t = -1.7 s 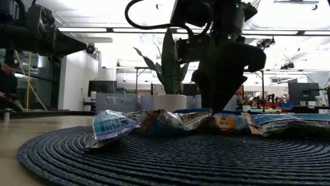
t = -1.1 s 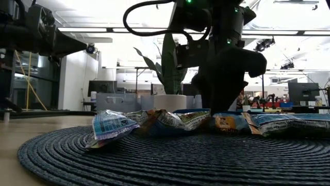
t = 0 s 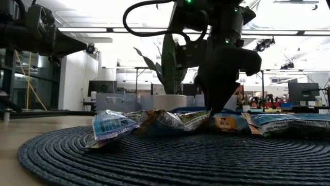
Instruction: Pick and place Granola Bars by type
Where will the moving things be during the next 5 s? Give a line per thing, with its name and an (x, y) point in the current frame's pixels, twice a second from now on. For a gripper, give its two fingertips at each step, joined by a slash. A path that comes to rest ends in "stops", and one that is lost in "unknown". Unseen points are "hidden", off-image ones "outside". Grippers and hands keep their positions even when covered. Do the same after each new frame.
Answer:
dark blue granola bar: (204, 115) hidden hidden hidden (120, 1) (126, 23) (135, 57) (144, 72) (135, 84) hidden hidden
right gripper: (211, 120)/(208, 118) outside outside outside (119, 0)/(121, 2) (124, 21)/(127, 24) (134, 54)/(136, 57) (143, 70)/(145, 72) (133, 83)/(136, 85) (130, 83)/(134, 87) (128, 83)/(132, 88)

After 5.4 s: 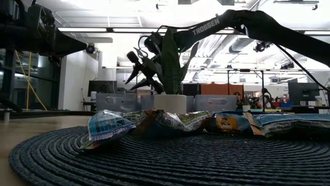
right gripper: (125, 84)/(130, 90) (126, 50)/(130, 58) (128, 10)/(133, 20) outside outside outside outside outside (329, 103)/(310, 100) (309, 120)/(294, 115) (295, 112)/(276, 111)

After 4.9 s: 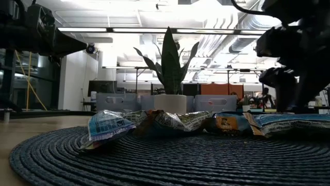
silvery granola bar: hidden hidden hidden hidden hidden hidden (211, 52) (204, 40) (193, 20) (181, 1) (150, 18)
blue and purple granola bar: (107, 129) (107, 129) (107, 129) (98, 130) (96, 130) stops
round dark woven placemat: (184, 155) (184, 155) (184, 155) (175, 156) stops
right gripper: (296, 113)/(279, 112) (289, 106)/(262, 107) (286, 118)/(260, 116) (284, 126)/(256, 121) (277, 127)/(258, 123) (258, 105)/(249, 104) (233, 68)/(233, 73) outside outside outside (149, 17)/(153, 23)

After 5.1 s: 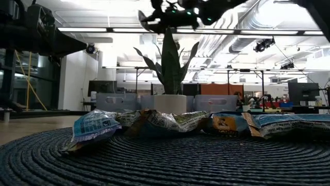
silvery granola bar: (144, 21) (134, 37) (136, 63) (131, 69) (127, 70) hidden hidden hidden hidden hidden hidden
right gripper: (142, 21)/(146, 26) (134, 36)/(138, 42) (135, 64)/(141, 67) (130, 70)/(136, 72) (126, 69)/(132, 70) (123, 61)/(131, 63) (121, 54)/(130, 55) (120, 30)/(127, 34) (121, 2)/(124, 10) outside outside

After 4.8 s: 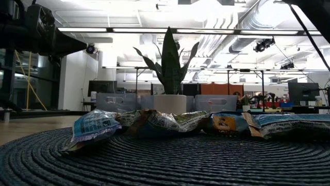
blue and purple granola bar: (94, 130) (94, 130) (94, 130) (94, 130) (94, 130) (94, 130) (92, 129) (92, 126) (91, 113) (48, 57) (13, 11)
crumpled blue and orange granola bar: (166, 124) (166, 124) (166, 124) (166, 124) (166, 124) (168, 123) (168, 123) (163, 121) (162, 122) (158, 123) (155, 123)
right gripper: outside outside outside (86, 89)/(119, 120) (85, 90)/(121, 124) (83, 98)/(117, 125) (77, 108)/(115, 130) (90, 117)/(110, 127) (99, 107)/(106, 119) (53, 48)/(60, 56) (15, 0)/(23, 6)

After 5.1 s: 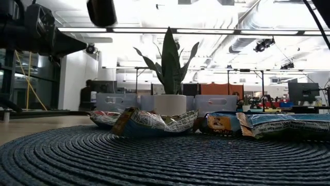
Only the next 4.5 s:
blue and purple granola bar: hidden hidden hidden (127, 22) (133, 57) (130, 74) (128, 84) hidden hidden hidden
right gripper: outside outside outside (126, 18)/(129, 21) (132, 52)/(135, 54) (129, 68)/(131, 71) (126, 79)/(129, 81) (124, 80)/(128, 83) (122, 82)/(128, 85) (122, 51)/(128, 57)

